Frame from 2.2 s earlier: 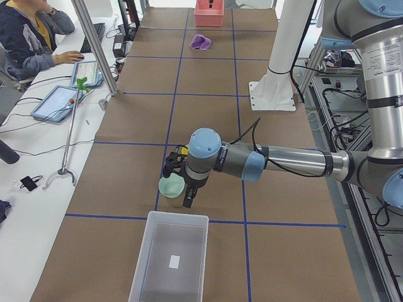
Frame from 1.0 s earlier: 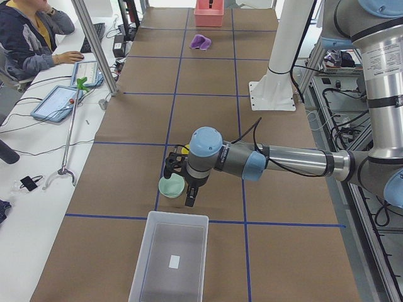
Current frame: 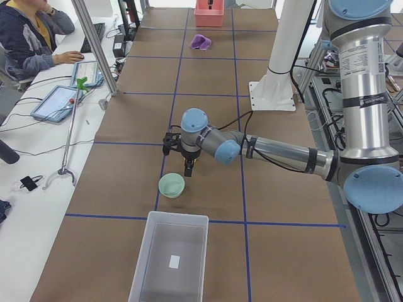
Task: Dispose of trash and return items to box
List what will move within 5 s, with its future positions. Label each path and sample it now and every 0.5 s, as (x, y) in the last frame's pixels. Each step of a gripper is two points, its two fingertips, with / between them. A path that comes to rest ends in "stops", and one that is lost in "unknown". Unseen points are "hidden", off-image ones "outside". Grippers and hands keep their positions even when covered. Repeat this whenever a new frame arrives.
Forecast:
yellow cup: (189, 155) (189, 155) (189, 154) (188, 150) (188, 147) (184, 148) (179, 151) (175, 176) hidden hidden hidden
purple cloth: (200, 42) (200, 42) (200, 42) (200, 42) (200, 42) (200, 42) (200, 42) (200, 42) (200, 36) (199, 27) (200, 17)
robot's left gripper: (188, 173)/(190, 155) (188, 168)/(190, 152) (188, 167)/(190, 152) (188, 165)/(189, 155) (187, 154)/(187, 154) (188, 142)/(188, 141) (179, 152)/(179, 151) (169, 177)/(169, 176) (169, 220)/(169, 220) (174, 252)/(174, 251) (177, 255)/(177, 254)
robot's right gripper: (210, 11)/(209, 7) (210, 13)/(209, 8) (210, 13)/(209, 8) (210, 13)/(209, 8) (208, 15)/(206, 11) (201, 26)/(200, 22) (197, 37)/(198, 33) (197, 42)/(199, 37) (198, 42)/(199, 40) (196, 24)/(196, 24) (199, 4)/(199, 4)

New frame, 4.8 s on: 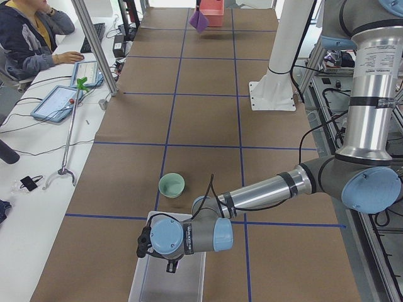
pale green bowl: (171, 186) (171, 186) (171, 186) (171, 186) (171, 186) (171, 186) (171, 186) (171, 186) (170, 183) (168, 178) (153, 197)
purple cloth: (198, 21) (203, 12) (208, 4) (207, 3) (208, 5) (209, 8) stops
robot's left gripper: (177, 255)/(177, 255) (178, 252)/(178, 251) (180, 249)/(180, 249) (175, 245)/(177, 239) (160, 229)/(167, 206) (162, 197)/(165, 175) (171, 183)/(171, 165) (172, 177)/(173, 162) (168, 178)/(169, 166) (168, 169)/(168, 168) (153, 169)/(153, 169)
robot's right gripper: (197, 12)/(197, 12) outside outside outside outside outside (202, 1)/outside (195, 11)/(194, 7) (194, 12)/(194, 8) stops

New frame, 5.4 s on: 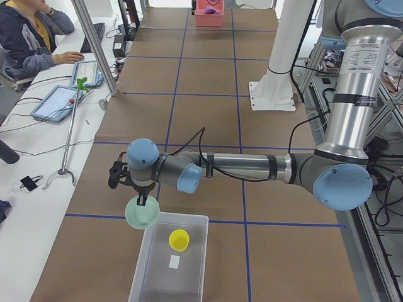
pale green bowl: (142, 212) (153, 249) (163, 283) (168, 279) stops
robot's left gripper: (145, 196)/(145, 196) (158, 244)/(158, 244) (166, 266)/(166, 265) (160, 267)/(163, 253) (158, 228)/(162, 204) (169, 185)/(174, 165) (173, 181)/(177, 161) (174, 185)/(178, 165) (175, 189)/(179, 169) (176, 189)/(179, 169) (177, 190)/(183, 170)
robot's right gripper: (193, 17)/(192, 13) (193, 21)/(193, 17) (193, 23)/(193, 19) (193, 23)/(194, 20) (194, 22)/(194, 17) (196, 20)/(196, 15) (199, 20)/(199, 15) (200, 16)/(200, 12) (200, 10)/(200, 6) stops

